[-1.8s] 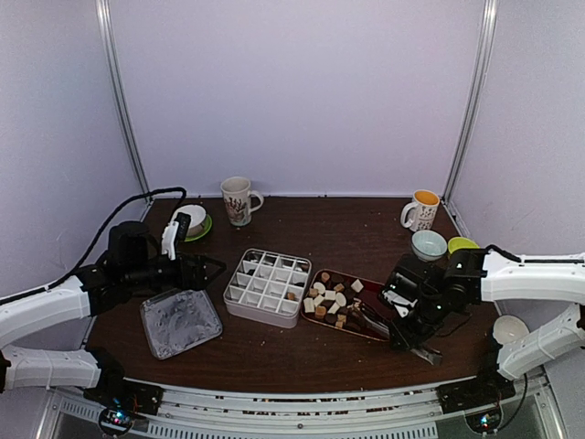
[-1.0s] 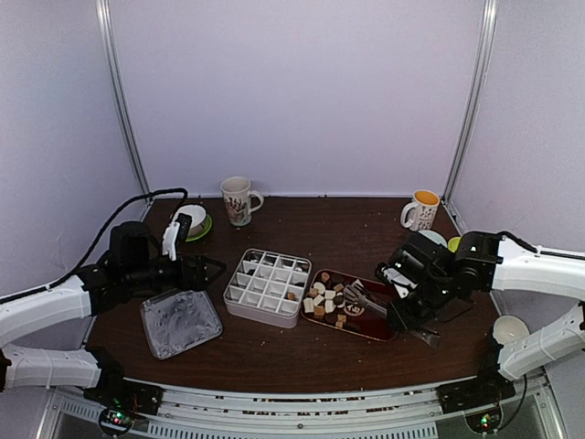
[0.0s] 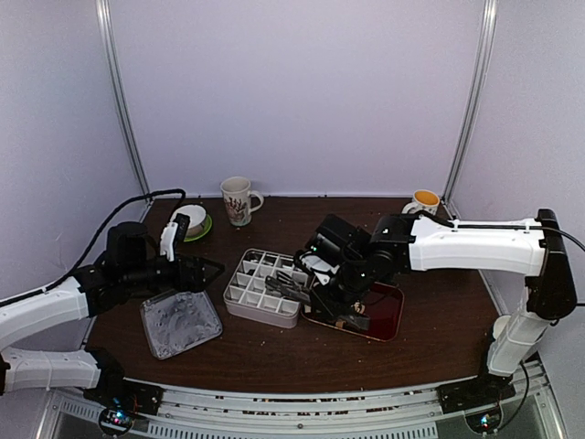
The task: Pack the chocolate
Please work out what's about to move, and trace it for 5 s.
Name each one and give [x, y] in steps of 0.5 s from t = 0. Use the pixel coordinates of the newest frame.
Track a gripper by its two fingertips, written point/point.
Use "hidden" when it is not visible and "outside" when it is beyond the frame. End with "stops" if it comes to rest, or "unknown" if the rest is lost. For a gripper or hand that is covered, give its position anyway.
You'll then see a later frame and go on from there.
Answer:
metal tongs: [315, 302] [319, 297] [342, 296] [367, 300] [385, 311] [397, 325] [402, 332] [402, 334] [397, 332] [392, 330] [394, 322]
dark chocolate piece: [352, 326] [352, 326] [352, 326] [352, 326] [352, 326] [352, 326] [352, 326] [351, 325] [350, 323] [349, 320] [352, 309]
robot's left gripper: [201, 263]/[223, 268] [192, 258]/[216, 265] [159, 256]/[189, 258] [133, 239]/[167, 243] [121, 242]/[154, 247] [125, 231]/[157, 237] [124, 230]/[155, 235] [119, 231]/[151, 233] stops
robot's right gripper: [314, 313]/[325, 305] [313, 310]/[325, 301] [339, 308]/[351, 300] [367, 313]/[378, 305] [385, 325]/[396, 318] [395, 345]/[407, 339] [405, 348]/[415, 340] [407, 347]/[418, 338] [401, 347]/[411, 338] [391, 343]/[399, 335] [390, 337]/[396, 331]

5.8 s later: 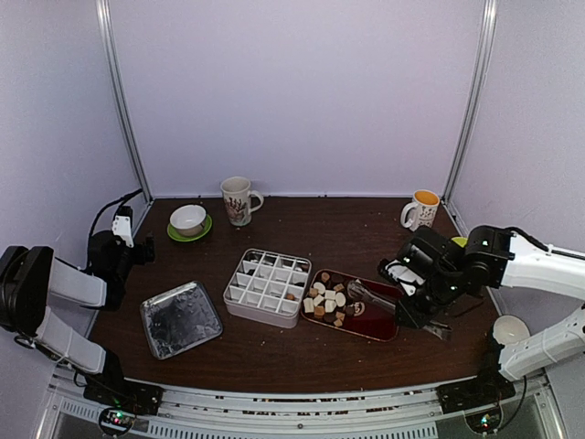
metal tongs: [398, 309] [387, 297] [342, 299] [326, 298] [317, 299] [311, 300] [315, 298] [321, 293] [324, 294] [319, 301] [334, 286]
dark chocolate piece: [356, 290] [344, 275] [294, 278] [281, 279] [274, 282] [269, 282] [275, 285] [277, 290] stops
robot's right gripper: [397, 320]/[403, 315] [386, 308]/[392, 304] [337, 309]/[343, 305] [324, 310]/[330, 305] [318, 309]/[323, 304] [305, 310]/[310, 305] [317, 309]/[323, 304] [316, 308]/[327, 299] [324, 305]/[333, 297] [320, 319]/[329, 310] [324, 312]/[333, 304]

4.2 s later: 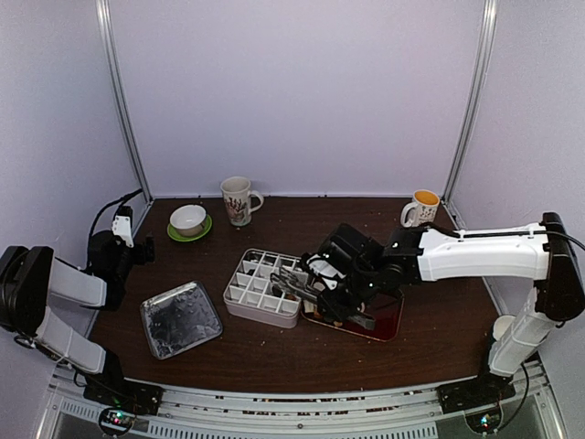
metal tongs: [322, 298] [317, 303] [343, 278] [366, 257] [366, 265] [365, 271] [365, 268] [356, 276] [343, 290] [348, 293] [353, 294]
white compartment box: [267, 287] [267, 287] [267, 287] [267, 287] [267, 287] [267, 287] [267, 287] [260, 278] [256, 273] [256, 278] [254, 285]
dark chocolate piece: [277, 290] [277, 290] [277, 290] [277, 290] [277, 290] [277, 290] [275, 291] [266, 286] stops
robot's left gripper: [119, 231]/[151, 233] [119, 231]/[151, 233] [118, 231]/[149, 233] [115, 218]/[149, 211] [175, 269]/[199, 265] [215, 275]/[234, 275] [227, 283]/[236, 284] [225, 272]/[226, 272] [220, 259]/[221, 259] [233, 264]/[233, 264] [219, 283]/[220, 283]
robot's right gripper: [320, 312]/[329, 304] [317, 315]/[325, 307] [338, 299]/[347, 292] [364, 271]/[373, 266] [371, 286]/[379, 282] [362, 282]/[370, 277] [362, 279]/[371, 274] [355, 287]/[362, 282] [343, 302]/[350, 295] [343, 304]/[350, 297] [349, 306]/[358, 301]

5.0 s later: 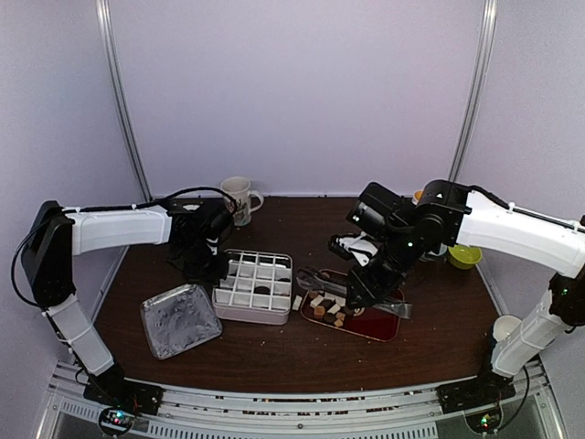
metal tongs: [353, 294] [341, 288] [329, 281] [328, 279] [330, 279] [330, 279] [325, 278] [313, 275] [311, 272] [305, 275] [319, 282]
white compartment box: [252, 286] [254, 286] [256, 286] [257, 287] [255, 293] [253, 298] [252, 300] [257, 295] [254, 282] stops
dark chocolate piece: [261, 290] [263, 288] [265, 286] [266, 287] [264, 291] [263, 296] [263, 297] [269, 288] [267, 277] [261, 274] [264, 273]
robot's left gripper: [218, 285]/[219, 285] [220, 303]/[238, 292] [206, 257]/[221, 257] [238, 243]/[244, 248] [240, 254]/[244, 260] [233, 255]/[238, 261] [233, 265]/[239, 270] [239, 272]/[239, 272] [229, 254]/[229, 254] [224, 248]/[224, 249] [227, 254]/[228, 254]
robot's right gripper: [348, 306]/[357, 301] [318, 295]/[328, 292] [318, 290]/[328, 289] [321, 290]/[331, 289] [323, 290]/[332, 289] [322, 291]/[332, 289] [320, 290]/[330, 288] [304, 285]/[315, 286] [302, 282]/[313, 286] [292, 282]/[303, 288] [298, 280]/[309, 285]

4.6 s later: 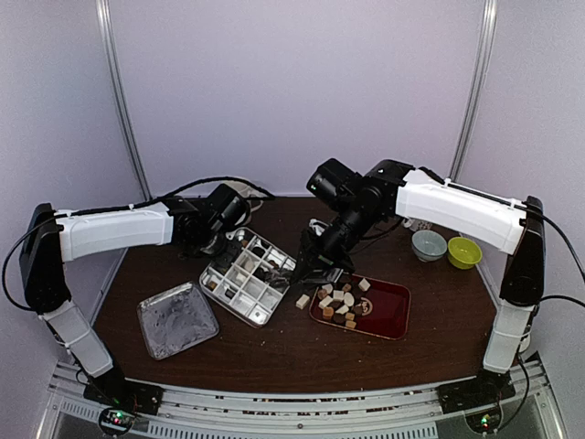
metal tongs: [304, 275] [322, 283] [339, 291] [345, 297] [333, 300] [326, 303] [321, 305] [317, 307] [311, 311] [315, 304] [324, 293]
white compartment box: [249, 277] [254, 278] [258, 279] stops
robot's left gripper: [224, 249]/[224, 249] [228, 256]/[228, 256] [229, 263]/[230, 263] [210, 265]/[229, 266] [151, 238]/[184, 238] [123, 236]/[158, 233] [115, 246]/[150, 243] [139, 249]/[171, 248] [162, 253]/[190, 252] [168, 253]/[195, 253] [174, 256]/[200, 256]
robot's right gripper: [292, 283]/[303, 289] [305, 277]/[316, 282] [345, 296]/[357, 298] [341, 311]/[354, 311] [323, 306]/[339, 306] [318, 316]/[336, 317] [312, 313]/[330, 314] [307, 315]/[324, 317] [300, 323]/[316, 326] [295, 325]/[308, 326] [317, 309]/[326, 310]

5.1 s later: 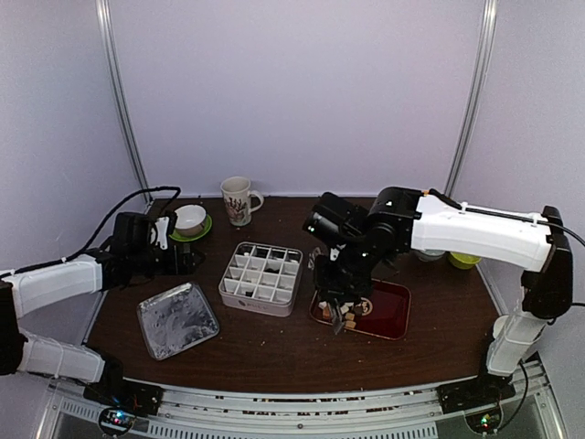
metal tongs: [326, 290] [314, 295] [303, 300] [296, 301] [315, 287] [348, 279] [369, 288] [384, 306] [393, 316] [401, 324] [404, 327]
robot's left gripper: [180, 258]/[204, 257] [213, 269]/[228, 264] [220, 274]/[235, 269] [221, 279]/[236, 274] [231, 282]/[246, 277] [198, 255]/[224, 252] [133, 237]/[165, 238] [118, 238]/[150, 241] [118, 233]/[150, 235] stops
robot's right gripper: [320, 298]/[329, 299] [295, 293]/[303, 292] [291, 313]/[300, 311] [290, 313]/[304, 309] [308, 296]/[320, 292] [338, 287]/[350, 284] [364, 294]/[375, 290] [381, 319]/[392, 314] [388, 328]/[399, 324] [395, 336]/[405, 332] [398, 338]/[408, 334]

